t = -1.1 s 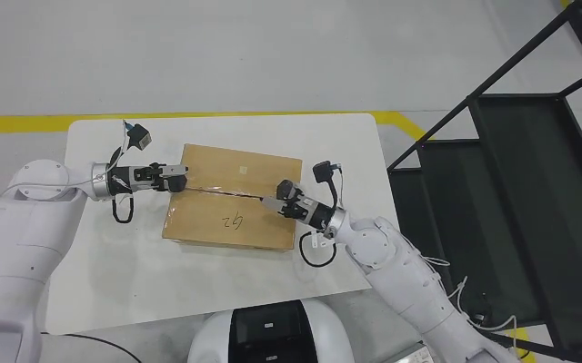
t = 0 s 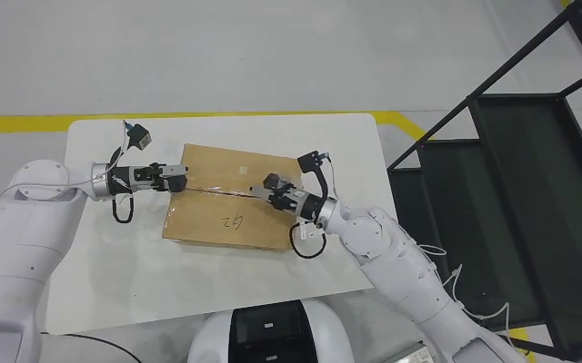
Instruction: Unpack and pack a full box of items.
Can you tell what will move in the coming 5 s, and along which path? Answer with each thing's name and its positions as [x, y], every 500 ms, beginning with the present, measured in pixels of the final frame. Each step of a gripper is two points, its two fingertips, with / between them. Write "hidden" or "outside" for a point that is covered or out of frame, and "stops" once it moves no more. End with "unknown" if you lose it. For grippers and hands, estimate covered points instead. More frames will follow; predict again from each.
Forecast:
robot's left gripper: [184, 182]/[185, 169] [184, 182]/[185, 169] [184, 182]/[185, 169] [184, 182]/[185, 169] [184, 181]/[185, 167] [139, 146]/[114, 116] [111, 150]/[76, 121] [92, 144]/[47, 115] stops
robot's right gripper: [250, 190]/[266, 182] [250, 180]/[250, 180] [243, 186]/[243, 186] [238, 190]/[238, 190] [221, 194]/[244, 184] [205, 201]/[236, 185] [181, 201]/[213, 186] [174, 201]/[206, 185] [170, 198]/[200, 187] [151, 185]/[184, 181] [132, 192]/[164, 189]

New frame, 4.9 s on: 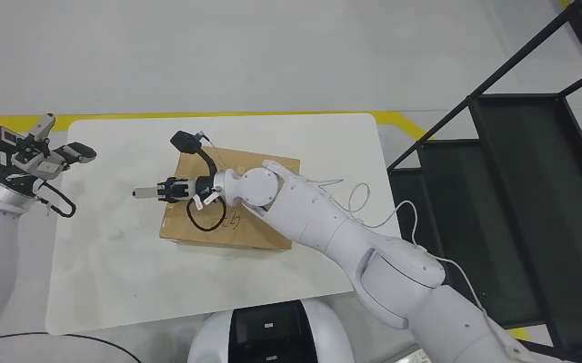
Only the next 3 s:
robot's left gripper: [92, 144]/[47, 115] [98, 141]/[58, 110] [103, 137]/[77, 106] [103, 121]/[79, 86] stops
robot's right gripper: [134, 194]/[169, 190] [196, 156]/[212, 150] [328, 174]/[332, 165] [369, 177]/[362, 170] stops

